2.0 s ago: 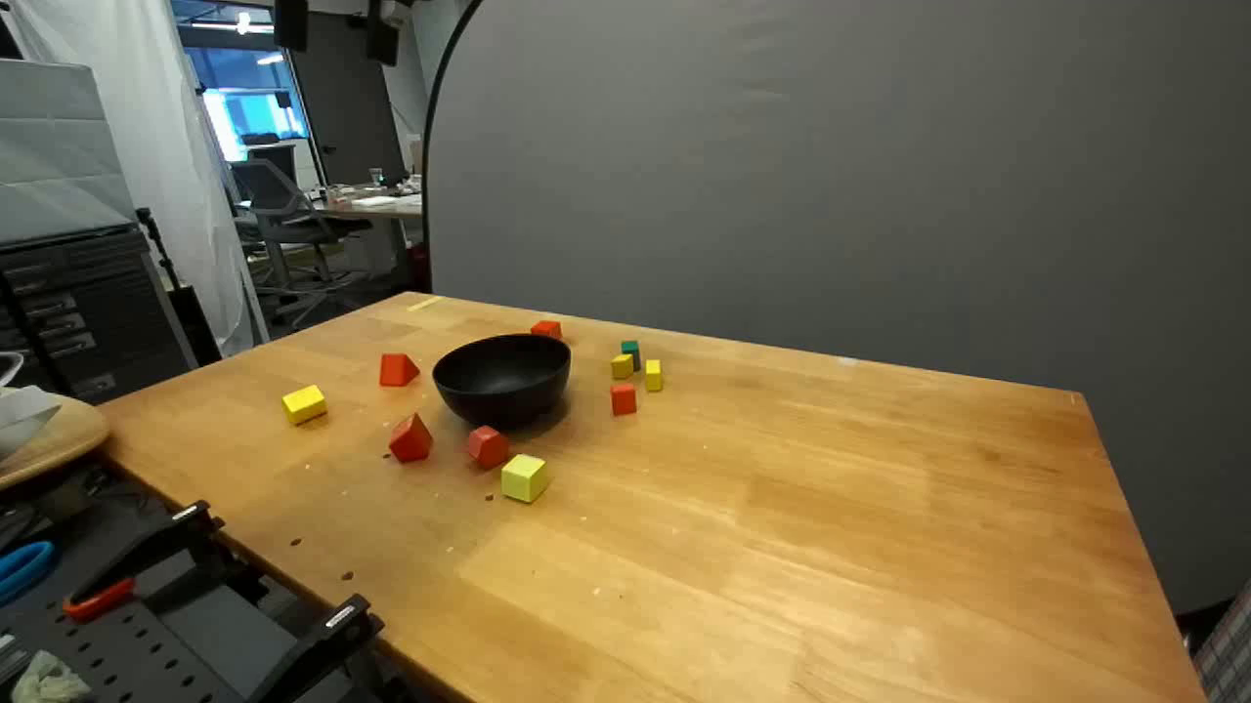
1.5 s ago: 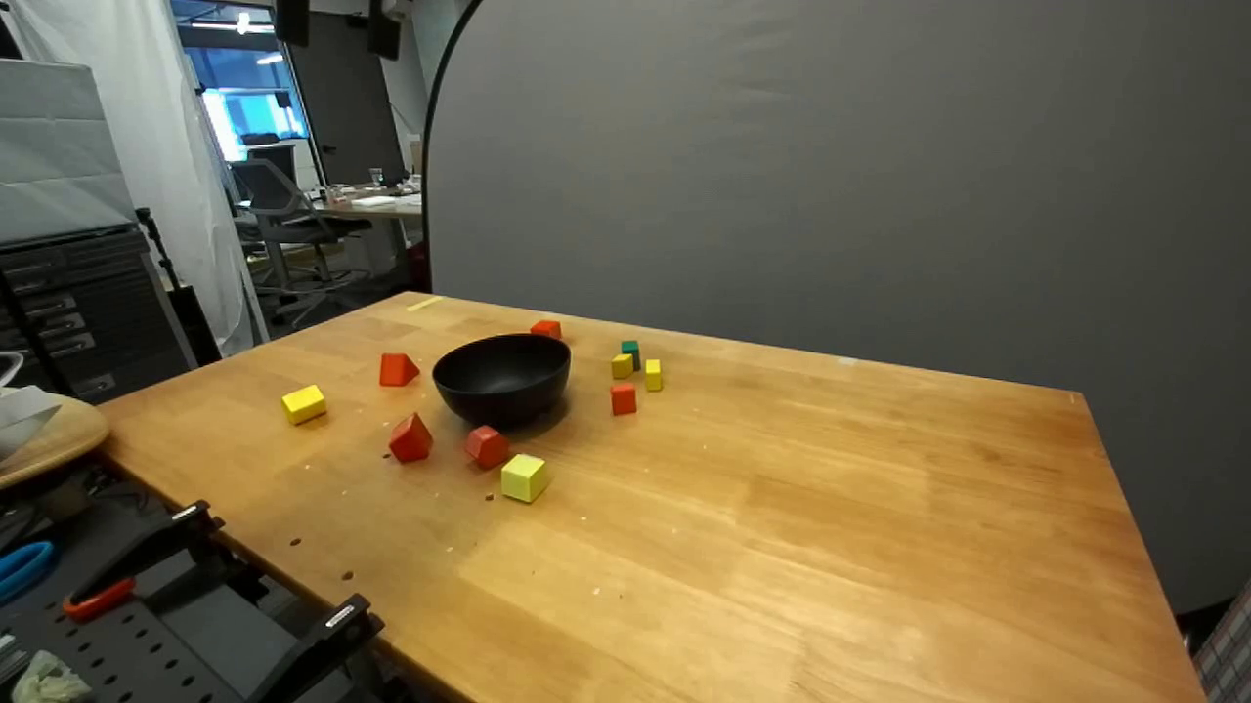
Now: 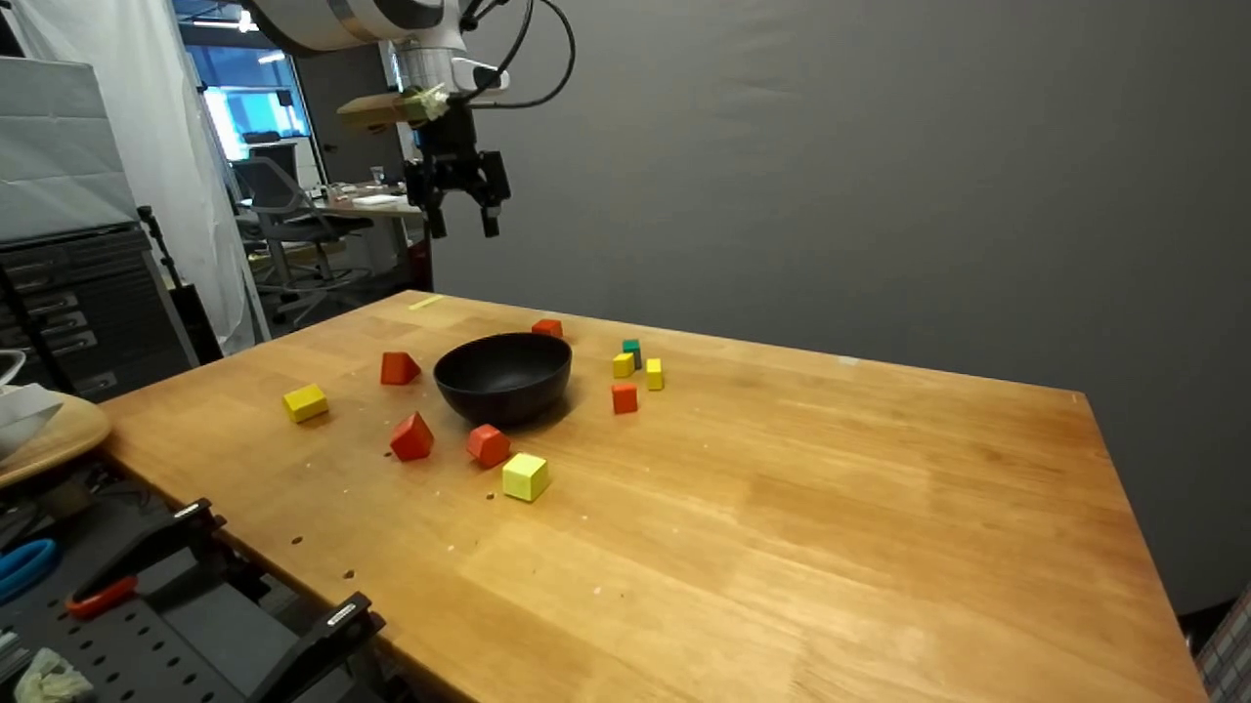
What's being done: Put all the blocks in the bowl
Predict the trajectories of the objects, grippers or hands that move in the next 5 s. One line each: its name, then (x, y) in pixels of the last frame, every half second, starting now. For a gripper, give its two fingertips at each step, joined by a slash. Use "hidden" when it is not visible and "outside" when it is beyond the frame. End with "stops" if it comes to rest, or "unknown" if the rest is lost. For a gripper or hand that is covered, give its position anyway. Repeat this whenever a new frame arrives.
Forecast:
teal block: hidden hidden hidden hidden hidden (487, 322) (489, 307) (491, 342) (493, 376) (495, 394) (495, 394)
gripper: (493, 236)/(443, 238) (483, 303)/(428, 305) (514, 330)/(460, 330) (518, 341)/(465, 338) (507, 361)/(476, 359) (502, 323)/(478, 324) (507, 319)/(483, 318) (510, 339)/(469, 331) (506, 265)/(454, 266) (515, 270)/(463, 272) (556, 288)/(508, 293)

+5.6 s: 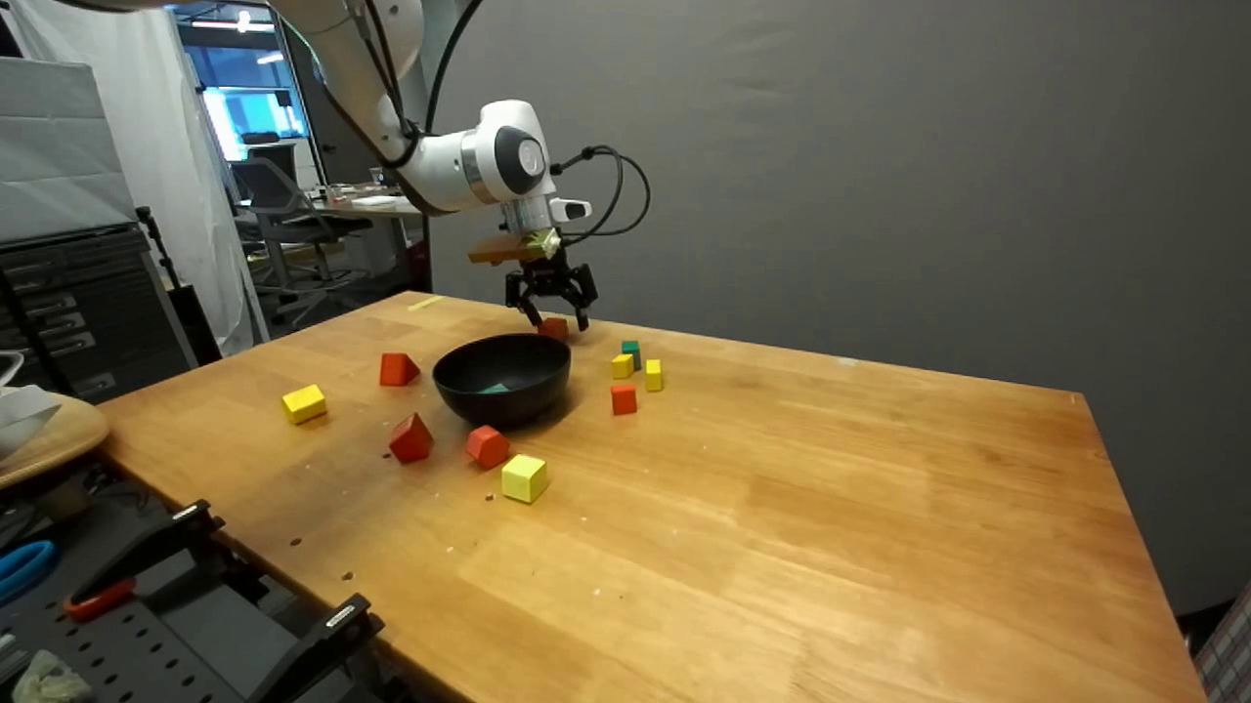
red block: (553, 330) (555, 330) (553, 330) (539, 312) (524, 295) (514, 296) (503, 336) (516, 391) stops
gripper: (584, 329)/(540, 332) (580, 322)/(538, 323) (572, 327)/(552, 327) (554, 307)/(533, 308) (536, 265)/(518, 265) (530, 297)/(518, 293) (499, 328)/(490, 323) (478, 352)/(462, 334) (487, 345)/(467, 326) (569, 294)/(535, 283) (568, 306)/(532, 296)

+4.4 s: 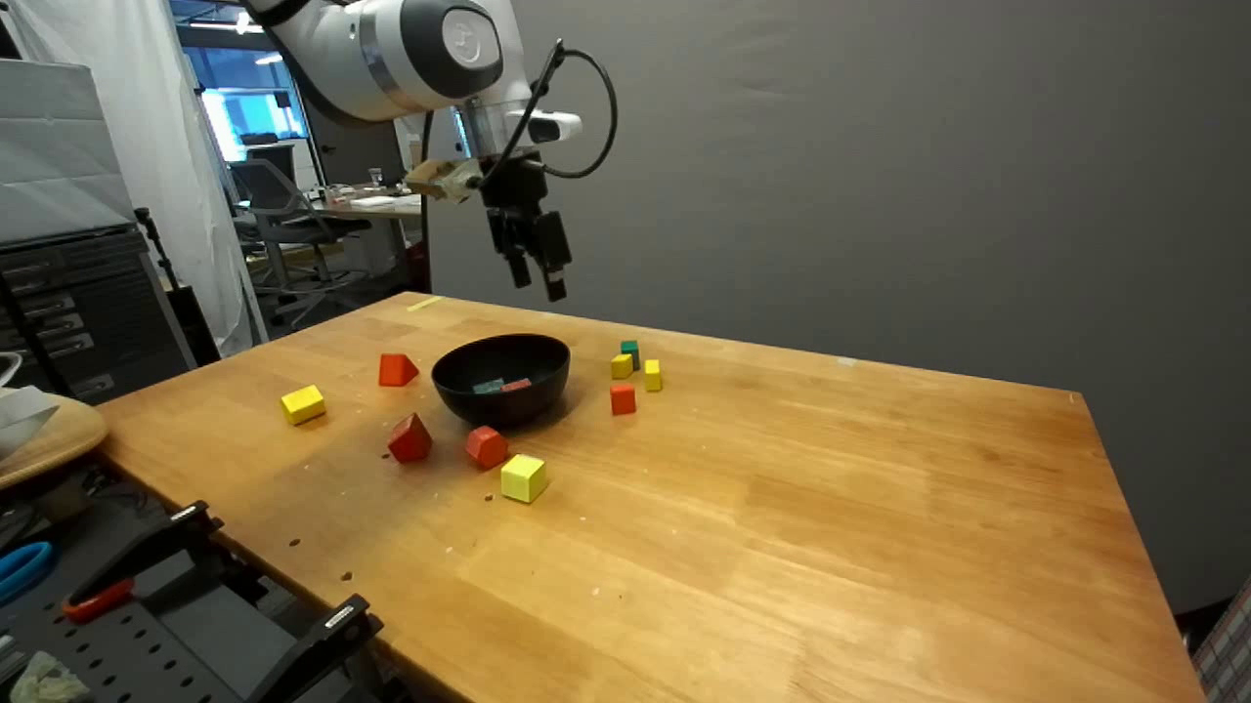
teal cube block: (631, 355) (631, 355) (631, 355) (631, 355) (631, 355) (628, 356) (628, 334) (562, 290) (489, 365) (483, 377) (485, 375)
gripper: (559, 300)/(526, 288) (564, 306)/(529, 295) (622, 285)/(580, 277) (647, 318)/(602, 310) (657, 344)/(614, 333) (645, 360)/(628, 355) (646, 336)/(633, 333) (582, 286)/(572, 283) (512, 367)/(507, 361) (504, 374)/(496, 353) (541, 293)/(524, 272)

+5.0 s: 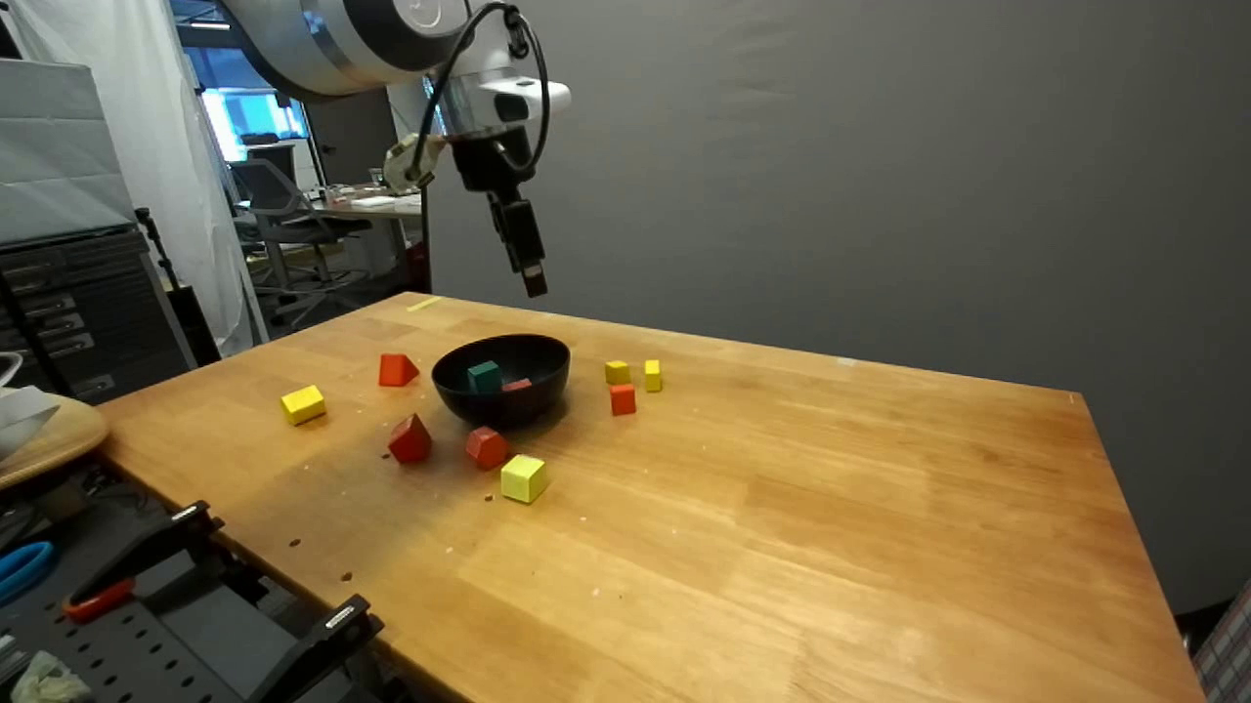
small yellow block: (653, 375) (653, 375) (653, 375) (653, 375) (653, 375) (655, 375) (658, 375) (601, 312) (471, 305) (464, 380) (463, 385)
gripper: (541, 293)/(524, 272) (556, 299)/(519, 285) (585, 282)/(537, 274) (634, 314)/(585, 302) (668, 357)/(621, 340) (666, 376)/(629, 356) (668, 385)/(656, 377) (606, 316)/(596, 311) (475, 309)/(465, 303) (479, 313)/(446, 294) (393, 271)/(331, 252)

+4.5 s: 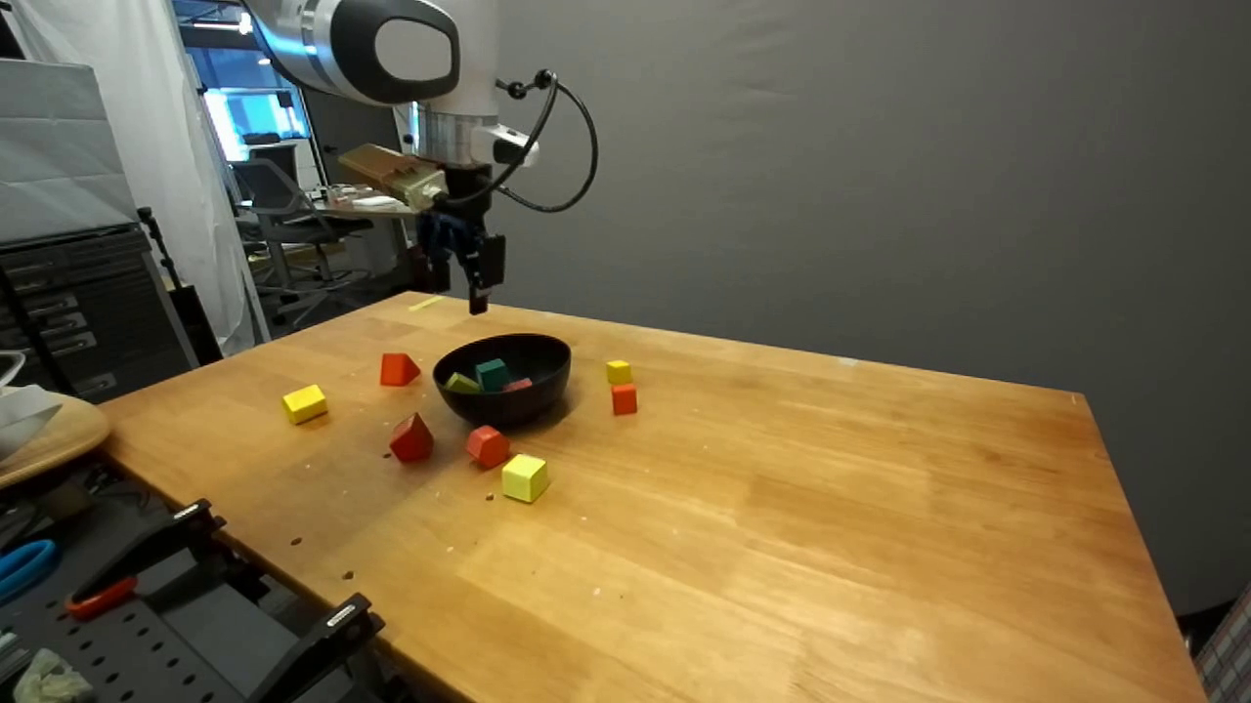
red triangular block: (397, 369) (397, 369) (397, 369) (397, 366) (397, 364) (397, 361) (401, 363) (405, 364) (407, 353) (403, 308) (464, 282)
gripper: (476, 312)/(440, 292) (390, 268)/(327, 249) (435, 294)/(379, 284) (436, 347)/(385, 340) (439, 365)/(391, 359) (432, 360)/(386, 354) (432, 338)/(387, 332) (426, 359)/(387, 352) (419, 366)/(396, 360) (408, 317)/(385, 307) (473, 282)/(451, 270)

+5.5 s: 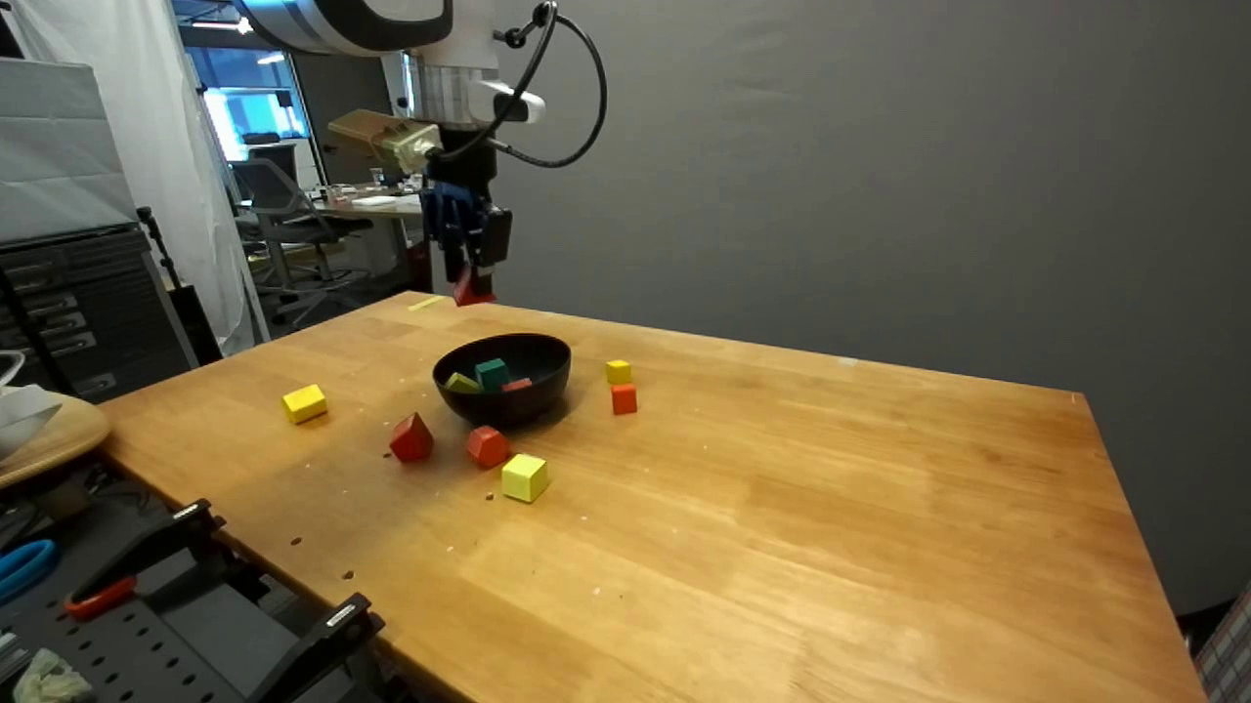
red triangular block: (473, 289) (482, 387) (497, 391) stops
yellow rectangular block: (305, 404) (305, 404) (305, 404) (305, 404) (305, 404) (305, 404) (303, 404) (311, 388) (381, 318) (482, 296) (495, 314)
gripper: (484, 294)/(459, 283) (496, 315)/(456, 296) (449, 244)/(401, 227) (339, 281)/(297, 266) (295, 367)/(267, 347) (301, 407)/(279, 382) (302, 413)/(282, 394) (311, 411)/(297, 399) (378, 333)/(361, 325) (491, 307)/(473, 299) (503, 326)/(483, 315)

